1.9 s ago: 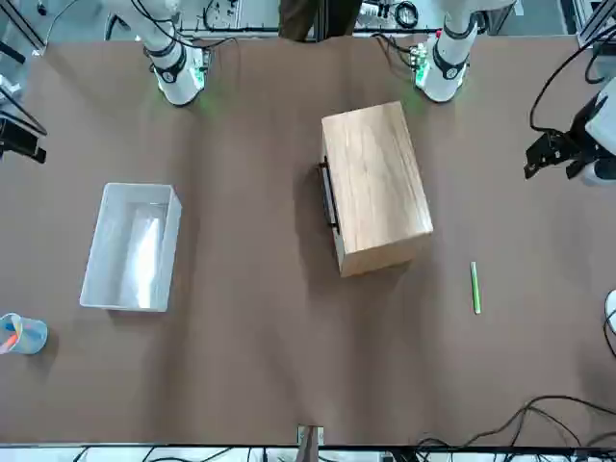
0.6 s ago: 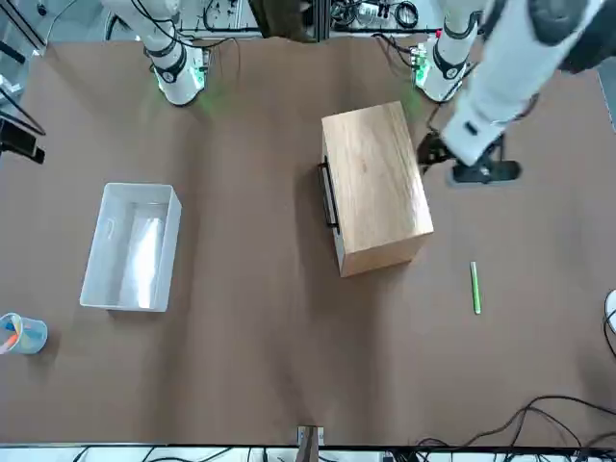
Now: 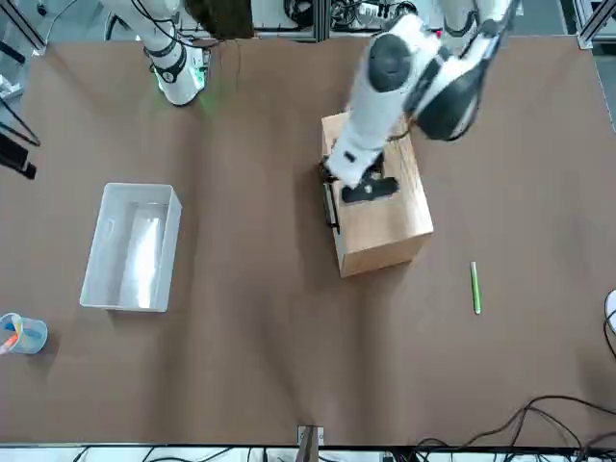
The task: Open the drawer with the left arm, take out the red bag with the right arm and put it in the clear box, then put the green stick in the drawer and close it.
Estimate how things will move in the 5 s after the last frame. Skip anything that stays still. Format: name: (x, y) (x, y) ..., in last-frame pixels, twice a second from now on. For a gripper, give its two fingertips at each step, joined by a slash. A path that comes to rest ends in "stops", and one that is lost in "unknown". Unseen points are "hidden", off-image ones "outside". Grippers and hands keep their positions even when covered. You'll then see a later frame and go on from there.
wooden drawer with black handle: (366, 192) (366, 192) (366, 192) (366, 192) (366, 192) (354, 194) (339, 197) (325, 200) (320, 200) stops
red bag: hidden hidden hidden hidden hidden (338, 213) (328, 214) (315, 217) (310, 219) stops
left gripper: (32, 178)/(36, 168) (20, 215)/(25, 204) (30, 228)/(35, 218) (61, 248)/(64, 239) (59, 248)/(62, 239) (99, 252)/(100, 238) (120, 256)/(119, 238) (127, 266)/(127, 253) (129, 275)/(135, 264) (145, 276)/(154, 263) (208, 255)/(218, 245)
right gripper: (326, 181)/(324, 165) (276, 204)/(280, 192) (311, 207)/(310, 194) (324, 206)/(321, 195) (327, 203)/(323, 197) (313, 204)/(310, 199) (297, 204)/(293, 199) (284, 204)/(280, 199) (279, 203)/(273, 198) (276, 197)/(271, 188) (334, 230)/(332, 215)

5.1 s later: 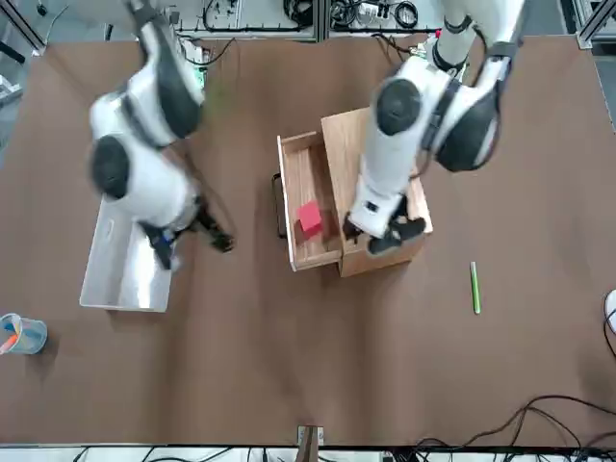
red bag: (310, 219) (310, 219) (310, 219) (310, 219) (311, 218) (311, 218) (311, 218) (312, 216) (316, 211) (241, 212) (168, 234)
green stick: (475, 288) (475, 288) (475, 288) (475, 288) (475, 288) (479, 288) (490, 285) (502, 262) (517, 227) (502, 198) (403, 188)
left gripper: (223, 250)/(233, 241) (279, 233)/(288, 226) (313, 228)/(321, 220) (310, 235)/(317, 215) (306, 242)/(314, 210) (309, 240)/(313, 210) (315, 233)/(313, 211) (318, 232)/(314, 210) (316, 230)/(319, 209) (246, 229)/(256, 219) (180, 241)/(182, 231)
right gripper: (348, 239)/(347, 222) (418, 268)/(429, 254) (463, 288)/(481, 277) (465, 287)/(482, 280) (466, 285)/(482, 283) (475, 286)/(482, 284) (486, 282)/(494, 280) (497, 260)/(506, 258) (512, 223)/(521, 221) (498, 196)/(506, 194) (398, 183)/(406, 181)

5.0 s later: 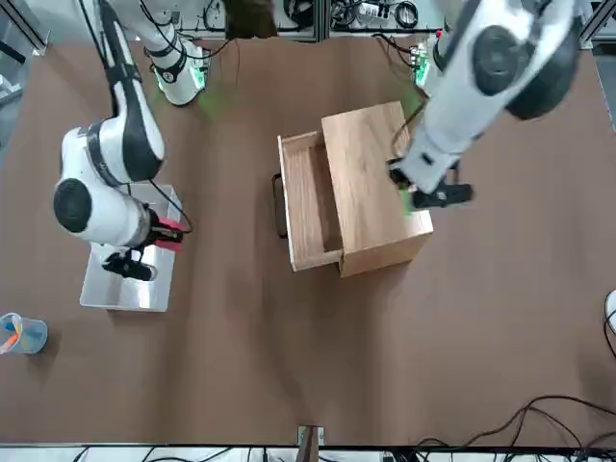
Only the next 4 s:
wooden drawer with black handle: (320, 200) (320, 200) (320, 200) (320, 200) (320, 200) (320, 200) (339, 197) (360, 193) (366, 192)
red bag: (168, 234) (144, 238) (138, 242) (144, 245) (146, 246) (146, 246) (146, 246) (146, 246) hidden
green stick: (403, 188) (337, 187) (310, 193) (310, 204) (302, 212) (296, 215) hidden hidden hidden
left gripper: (180, 241)/(182, 231) (155, 241)/(157, 232) (164, 241)/(167, 231) (196, 239)/(200, 229) (230, 242)/(236, 232) (256, 244)/(262, 233) (286, 227)/(291, 216) (307, 209)/(313, 201) (244, 241)/(254, 232)
right gripper: (398, 183)/(406, 181) (331, 182)/(339, 180) (304, 188)/(313, 186) (305, 199)/(314, 197) (309, 203)/(321, 200) (358, 214)/(371, 208) (436, 211)/(441, 195) (487, 200)/(488, 178) (512, 187)/(514, 165)

